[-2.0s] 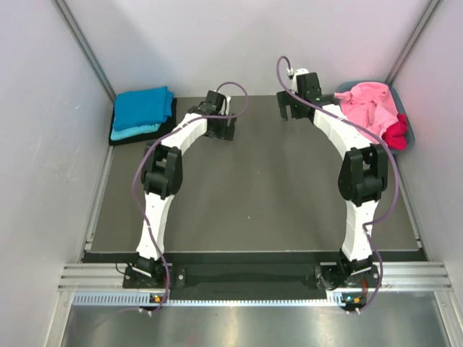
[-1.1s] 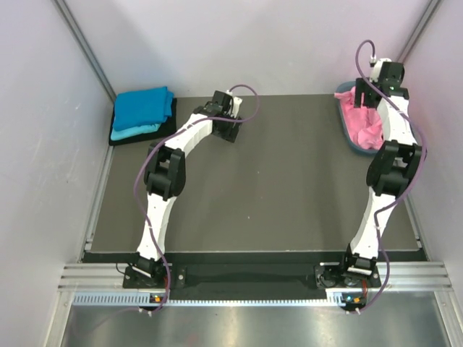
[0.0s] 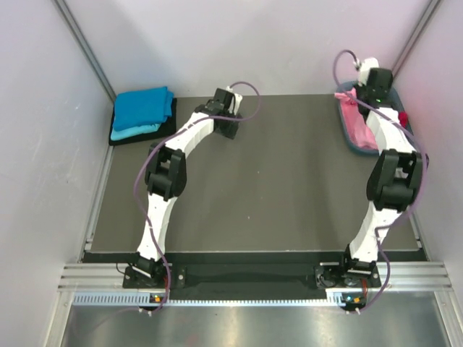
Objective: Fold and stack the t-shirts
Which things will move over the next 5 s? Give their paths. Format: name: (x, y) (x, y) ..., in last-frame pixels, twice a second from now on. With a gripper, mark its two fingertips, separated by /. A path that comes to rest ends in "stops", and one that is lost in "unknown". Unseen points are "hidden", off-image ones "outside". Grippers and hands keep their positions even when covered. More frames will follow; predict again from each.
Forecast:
pink t-shirt: (363, 116) (284, 125) (272, 145) stops
robot's left gripper: (216, 130)/(231, 136) (179, 111)/(195, 113) (187, 118)/(204, 120) (188, 122)/(204, 124) (170, 134)/(183, 135) (161, 131)/(172, 131) (156, 131)/(168, 131) stops
robot's right gripper: (366, 99)/(367, 99) (303, 72)/(304, 71) (304, 118)/(312, 111) (266, 169)/(267, 159) (232, 156)/(232, 146) (218, 166)/(219, 157) (221, 170)/(221, 161) (218, 164)/(218, 157) stops

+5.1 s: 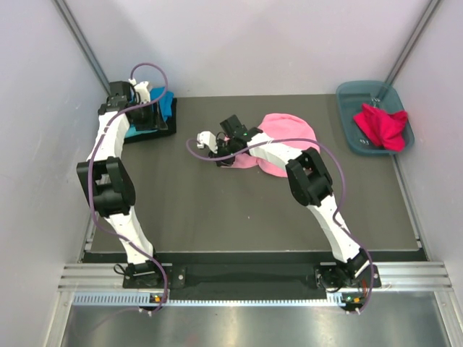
pink t-shirt: (272, 145) (274, 142) (277, 104) (281, 144) (280, 146) (279, 146) (279, 145) (263, 138) (251, 142) (253, 157) (253, 157)
robot's left gripper: (156, 129)/(167, 128) (165, 122)/(176, 123) (211, 118)/(221, 122) (233, 131)/(242, 137) (238, 151)/(246, 159) (233, 135)/(242, 143) (243, 138)/(243, 138) (218, 105)/(218, 105) (208, 163)/(211, 167) (191, 189)/(194, 194) (191, 187)/(194, 192)
robot's right gripper: (217, 165)/(218, 162) (220, 129)/(220, 128) (276, 10)/(276, 10) (330, 79)/(331, 79) (330, 95)/(330, 95) (328, 97)/(328, 96) (325, 97)/(326, 96) (325, 77)/(326, 77) (327, 102)/(327, 101) (323, 99)/(323, 99) (322, 100)/(322, 100)

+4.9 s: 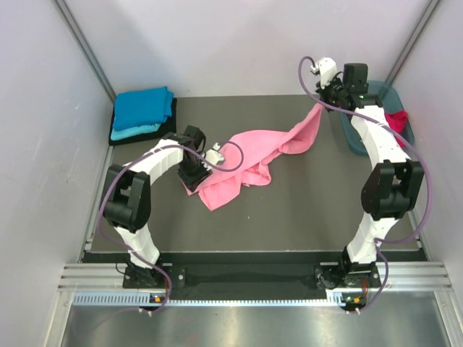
pink t-shirt: (253, 157) (253, 157) (253, 157) (255, 154) (264, 138) (276, 130) (281, 151) (278, 178) (251, 184) (254, 169) (255, 163)
robot's left gripper: (190, 186)/(194, 192) (191, 188)/(195, 193) (189, 192)/(193, 197) (189, 190)/(189, 190) (164, 110)/(164, 110) (142, 85)/(142, 85) (95, 76)/(95, 76) (125, 92)/(125, 92) (169, 117)/(169, 117) (189, 102)/(189, 102) (189, 98)/(189, 98)
robot's right gripper: (322, 100)/(322, 100) (321, 100)/(322, 100) (320, 100)/(320, 100) (322, 97)/(323, 97) (365, 48)/(365, 48) (403, 43)/(404, 43) outside (444, 71)/(445, 70) (336, 94)/(336, 94) (322, 87)/(322, 87) (326, 82)/(327, 82)

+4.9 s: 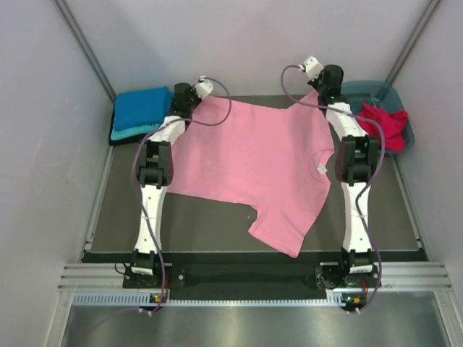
pink t-shirt: (255, 163) (254, 161) (254, 170) (253, 174) (251, 177) stops
robot's left gripper: (189, 97)/(189, 97) (189, 89)/(189, 89) (186, 111)/(186, 111) (177, 111)/(177, 111) (178, 124)/(178, 124) (168, 141)/(172, 146) (173, 117)/(177, 121) (177, 128)/(182, 132) stops
robot's right gripper: (327, 80)/(327, 80) (326, 88)/(326, 88) (321, 112)/(321, 112) (319, 126)/(319, 126) (318, 149)/(318, 149) (306, 176)/(310, 169) (294, 152)/(298, 147) (296, 157)/(300, 152) (296, 160)/(297, 160) (278, 168)/(279, 167) (289, 160)/(292, 153)

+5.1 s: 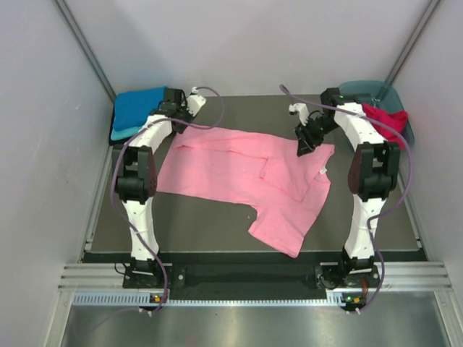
pink t-shirt: (251, 178) (251, 178) (254, 175) (256, 172) stops
robot's left gripper: (179, 124)/(184, 128) (178, 137)/(182, 140) (174, 146)/(177, 149) (172, 144)/(176, 147) (177, 100)/(182, 103) (185, 127)/(190, 131) (181, 154)/(185, 156) (177, 153)/(183, 155) (176, 153)/(181, 155) (159, 169)/(165, 171) (167, 189)/(173, 190)
robot's right gripper: (297, 156)/(301, 150) (312, 154)/(319, 150) (322, 146)/(329, 142) (325, 139)/(333, 134) (322, 133)/(330, 128) (313, 142)/(319, 132) (303, 229)/(302, 218) (310, 240)/(309, 230) (308, 247)/(306, 238) (306, 242)/(306, 242) (307, 241)/(307, 240)

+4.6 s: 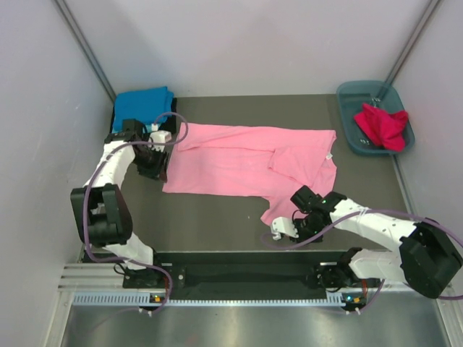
pink t-shirt: (258, 170) (258, 170) (258, 170) (260, 167) (262, 161) (260, 156) (259, 152) stops
robot's left gripper: (160, 179)/(167, 181) (166, 189)/(172, 190) (163, 190)/(170, 191) (167, 190)/(167, 190) (169, 152)/(169, 152) (180, 143)/(180, 143) (179, 140)/(179, 140) (178, 134)/(178, 134) (169, 129)/(178, 131) (187, 149)/(192, 155) (177, 158)/(179, 161)
robot's right gripper: (306, 242)/(306, 241) (307, 240)/(307, 240) (307, 240)/(307, 239) (307, 222)/(307, 222) (320, 184)/(320, 184) (326, 151)/(326, 150) (325, 127)/(325, 127) (324, 112)/(324, 112) (324, 115)/(331, 108) (300, 140)/(307, 134) (294, 138)/(301, 133)

